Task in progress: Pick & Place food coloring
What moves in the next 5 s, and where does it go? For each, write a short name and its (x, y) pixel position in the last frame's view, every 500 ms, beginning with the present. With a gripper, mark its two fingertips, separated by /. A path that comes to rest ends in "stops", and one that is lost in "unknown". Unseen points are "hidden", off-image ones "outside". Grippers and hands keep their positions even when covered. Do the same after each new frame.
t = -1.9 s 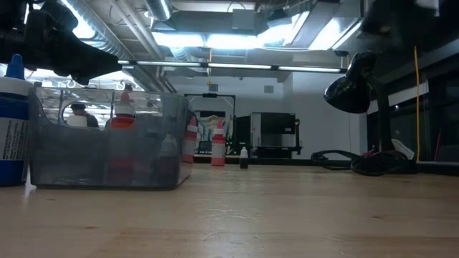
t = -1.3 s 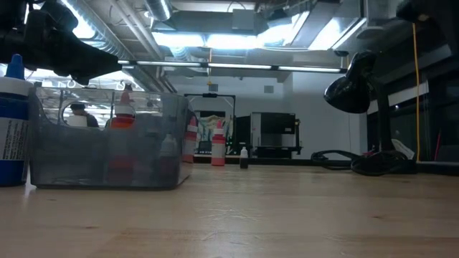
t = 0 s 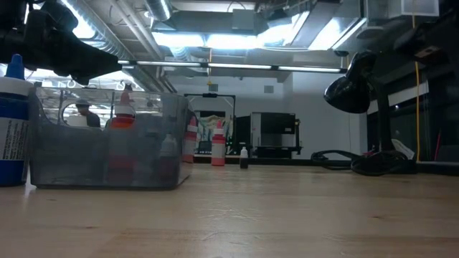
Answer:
yellow food coloring bottle: hidden (430, 61) (347, 17) (261, 24) (208, 57) (155, 90) (121, 114) (110, 124) (103, 128) stops
robot's right gripper: outside (453, 19)/(421, 38) outside outside (163, 3)/(168, 16) (143, 54)/(149, 62) (123, 80)/(131, 86) (113, 83)/(124, 89) (116, 85)/(126, 91) (132, 81)/(142, 88) (157, 33)/(162, 45)

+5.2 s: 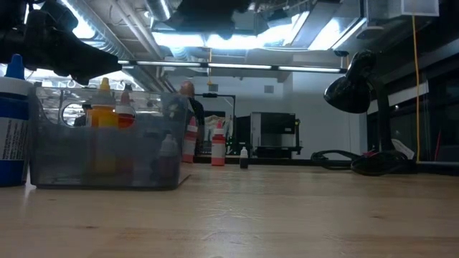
robot's right gripper: (179, 6)/(180, 23) outside outside outside/(322, 1) (366, 1)/(342, 32) (364, 22)/(349, 48) (358, 56)/(353, 74) stops

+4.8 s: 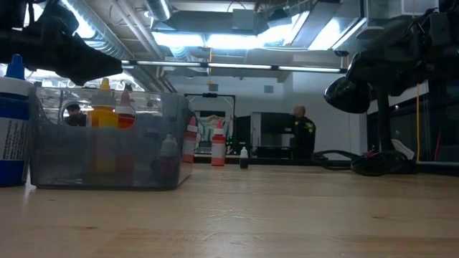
robot's left gripper: (123, 71)/(122, 66) (123, 71)/(122, 64) (124, 54)/(121, 41) (137, 29)/(140, 17) (178, 26)/(189, 16) (223, 50)/(236, 42) (235, 96)/(243, 95) (246, 114)/(254, 115) (242, 136)/(249, 138) (240, 150)/(247, 153) (241, 151)/(246, 152)

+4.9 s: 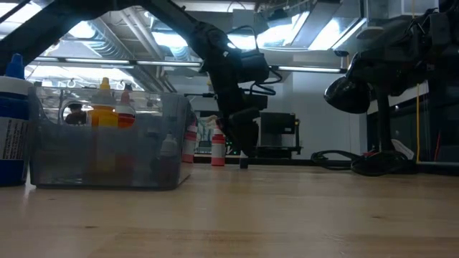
small dark bottle with white cap: (244, 158) (244, 158) (244, 158) (244, 158) (244, 158) (244, 158) (246, 154) (247, 130) (226, 79) (188, 46) (156, 45)
red food coloring bottle: (218, 144) (218, 144) (218, 144) (219, 144) (222, 146) (226, 154) (229, 158) stops
pink food coloring bottle: (190, 140) (190, 140) (190, 140) (190, 141) (188, 144) (185, 150) (184, 154) stops
robot's left gripper: (241, 151)/(246, 152) (240, 152)/(243, 153) (238, 153)/(241, 153) (242, 149)/(251, 150) (239, 159)/(250, 160) (239, 160)/(250, 160) (244, 161)/(248, 161) (250, 139)/(253, 139) (229, 82)/(231, 80) (182, 44)/(182, 41) (156, 52)/(154, 48)

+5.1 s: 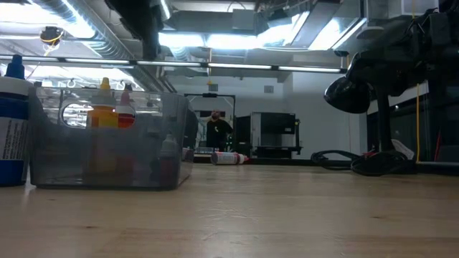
small dark bottle with white cap: (150, 45) (149, 92) (143, 125) (144, 146) (146, 154) stops
robot's left gripper: (157, 54)/(156, 50) (159, 102)/(158, 100) (145, 121)/(143, 120) (148, 144)/(147, 144) (156, 149)/(154, 149) (156, 151)/(153, 151) (152, 144)/(148, 142) (176, 92)/(171, 78) (193, 47)/(189, 33) (203, 40)/(195, 37) (187, 64)/(193, 62)

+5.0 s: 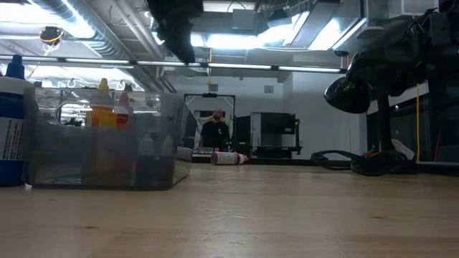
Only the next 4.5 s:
robot's left gripper: (187, 64)/(193, 62) (164, 74)/(181, 71) (189, 77)/(192, 78) (199, 88)/(184, 95) (192, 121)/(169, 123) (183, 145)/(157, 143) (177, 162)/(152, 161) (180, 165)/(153, 164) (180, 169)/(154, 168) (181, 169)/(156, 168)

